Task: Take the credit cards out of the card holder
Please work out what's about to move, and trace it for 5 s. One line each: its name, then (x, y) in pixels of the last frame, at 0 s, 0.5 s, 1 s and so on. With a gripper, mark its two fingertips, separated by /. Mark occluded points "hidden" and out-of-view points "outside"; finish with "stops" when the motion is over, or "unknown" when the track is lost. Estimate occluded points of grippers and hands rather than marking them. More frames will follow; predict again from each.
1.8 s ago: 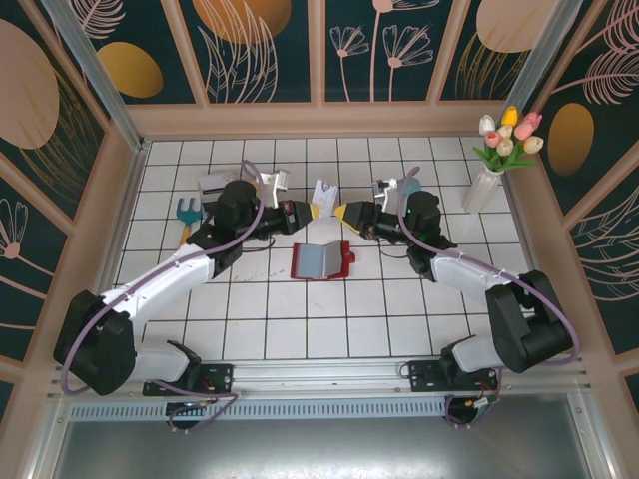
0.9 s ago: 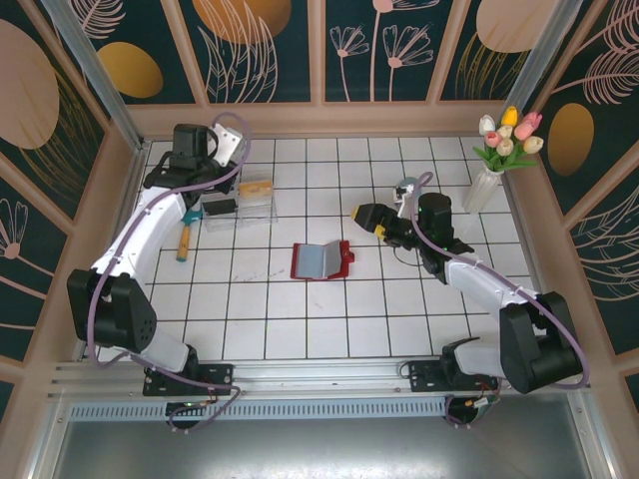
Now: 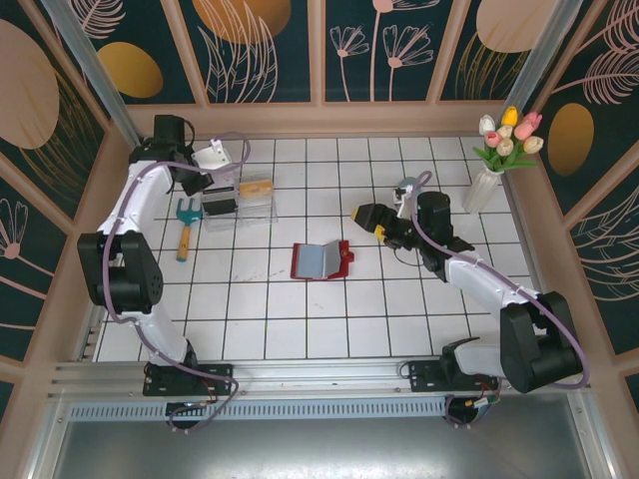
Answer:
robot's left gripper: (205, 176)/(205, 177) (210, 183)/(210, 183) (209, 185)/(209, 185) (209, 185)/(209, 185) (210, 177)/(210, 178) (210, 179)/(210, 180) (207, 175)/(209, 180) (205, 171)/(207, 178) (204, 171)/(206, 179) (202, 161)/(206, 171) (197, 143)/(214, 153)
robot's right gripper: (353, 215)/(369, 227) (352, 213)/(368, 225) (352, 212)/(368, 224) (353, 213)/(369, 225) (353, 214)/(369, 226) (354, 213)/(370, 226) (354, 214)/(370, 226) (354, 213)/(370, 226) (354, 213)/(370, 226) (354, 213)/(370, 226) (317, 225)/(339, 233)

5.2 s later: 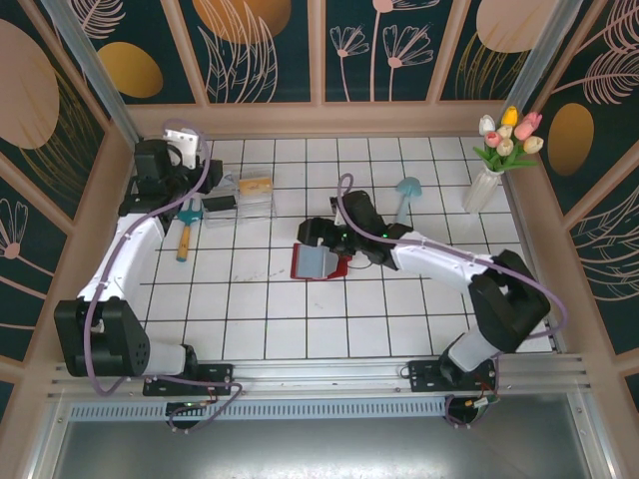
robot's left gripper: (198, 159)/(217, 162) (204, 192)/(230, 187) (226, 217)/(251, 209) (253, 240)/(276, 231) (284, 262)/(298, 256) (292, 259)/(300, 255) (298, 262)/(303, 260) (309, 260)/(310, 259) (309, 254)/(309, 253) (308, 255)/(308, 255) (305, 257)/(306, 257)
robot's right gripper: (301, 234)/(324, 241) (304, 247)/(329, 254) (307, 255)/(336, 254) (319, 255)/(337, 255) (327, 256)/(339, 257) (327, 258)/(339, 260) (327, 258)/(338, 260) (326, 258)/(338, 260) (320, 247)/(336, 251) (310, 249)/(322, 254) (319, 248)/(329, 252)

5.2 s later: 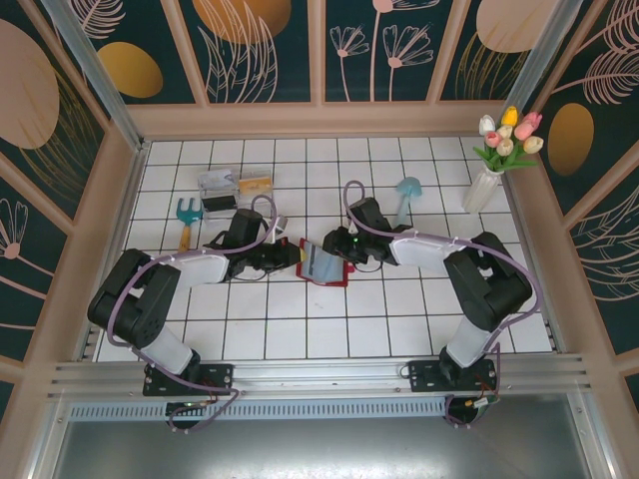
robot's left gripper: (304, 258)/(304, 258) (302, 259)/(303, 259) (289, 257)/(300, 254) (292, 262)/(295, 261) (296, 266)/(296, 265) (295, 268)/(295, 268) (295, 268)/(295, 268) (295, 268)/(295, 268) (294, 268)/(295, 268) (294, 267)/(294, 267) (301, 253)/(301, 252)
robot's right gripper: (326, 247)/(336, 252) (334, 237)/(346, 241) (317, 251)/(325, 254) (316, 259)/(323, 262) (315, 262)/(321, 265) (314, 266)/(319, 268) (313, 265)/(317, 267) (313, 266)/(316, 267) (316, 266)/(317, 266) (321, 265)/(322, 265) (319, 264)/(324, 266)

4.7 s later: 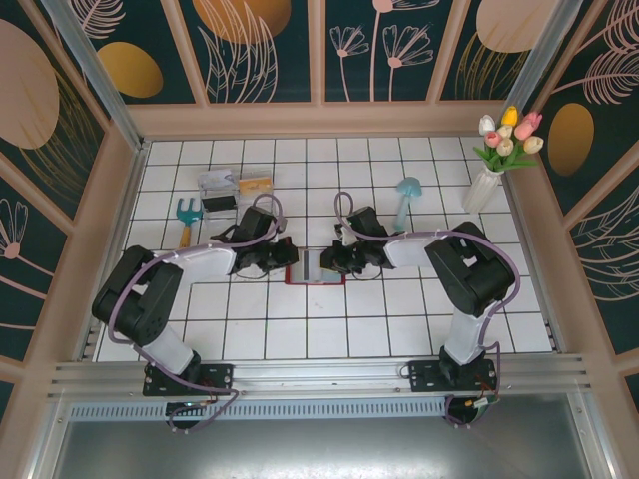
white card with black stripe: (313, 266) (311, 266) (311, 266) (317, 263) (333, 246) (331, 220) (329, 203) (326, 201) (323, 187) (288, 161) (239, 157)
robot's left gripper: (297, 258)/(297, 258) (301, 260)/(301, 260) (298, 265)/(299, 265) (298, 265)/(299, 265) (298, 250)/(304, 248) (291, 220)/(308, 211) (299, 217)/(305, 208) (310, 214)/(311, 212) (314, 207)/(314, 207) (270, 167)/(270, 167) (230, 161)/(230, 161)
robot's right gripper: (320, 265)/(323, 266) (318, 263)/(322, 265) (316, 265)/(320, 266) (326, 266)/(327, 266) (340, 244)/(340, 245) (339, 222)/(339, 222) (339, 206)/(339, 207) (334, 206)/(334, 207) (335, 206)/(336, 211) (350, 208)/(360, 220) (355, 212)/(369, 227)

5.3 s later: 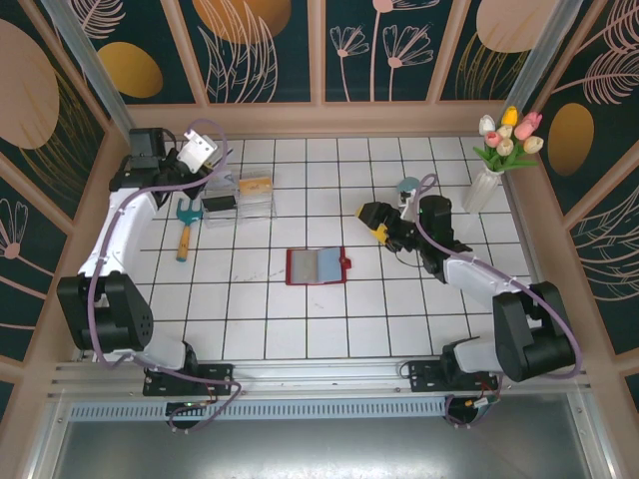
white card with black stripe: (218, 166) (220, 182) stops
robot's left gripper: (209, 169)/(210, 170) (207, 184)/(207, 185) (203, 174)/(203, 174) (204, 176)/(204, 176) (204, 174)/(204, 174) (205, 176)/(205, 177) (203, 174)/(204, 177) (203, 172)/(205, 176) (203, 155)/(208, 161) (209, 168)/(217, 170) (197, 209)/(217, 199)
robot's right gripper: (357, 213)/(370, 229) (353, 210)/(367, 226) (354, 212)/(367, 230) (351, 215)/(366, 233) (352, 215)/(367, 233) (350, 213)/(365, 230) (348, 215)/(364, 233) (348, 217)/(364, 234) (348, 215)/(366, 230) (327, 224)/(351, 234) (298, 249)/(327, 251)

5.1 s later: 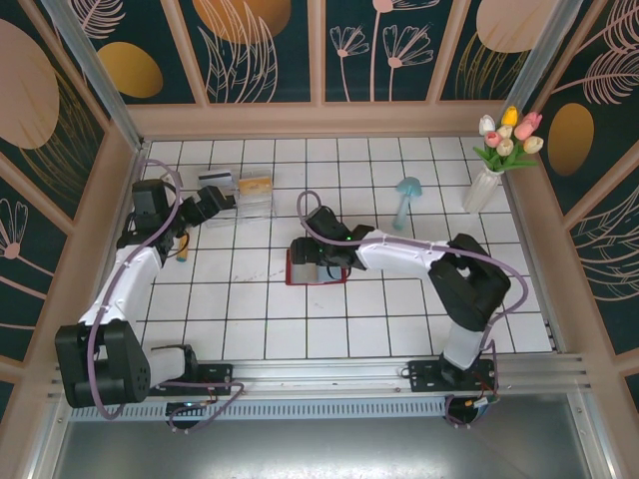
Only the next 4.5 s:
robot's left gripper: (193, 211)/(218, 196) (187, 224)/(213, 207) (195, 226)/(220, 210) (223, 246)/(244, 230) (269, 260)/(285, 250) (302, 267)/(310, 263) (306, 271)/(314, 267) (328, 266)/(333, 265) (328, 259)/(330, 258) (297, 266)/(309, 261)
robot's right gripper: (299, 253)/(326, 253) (300, 261)/(328, 258) (310, 261)/(329, 259) (317, 259)/(329, 259) (321, 261)/(331, 261) (325, 265)/(334, 265) (325, 253)/(336, 256) (332, 238)/(341, 242) (338, 249)/(346, 252) (332, 259)/(342, 263)

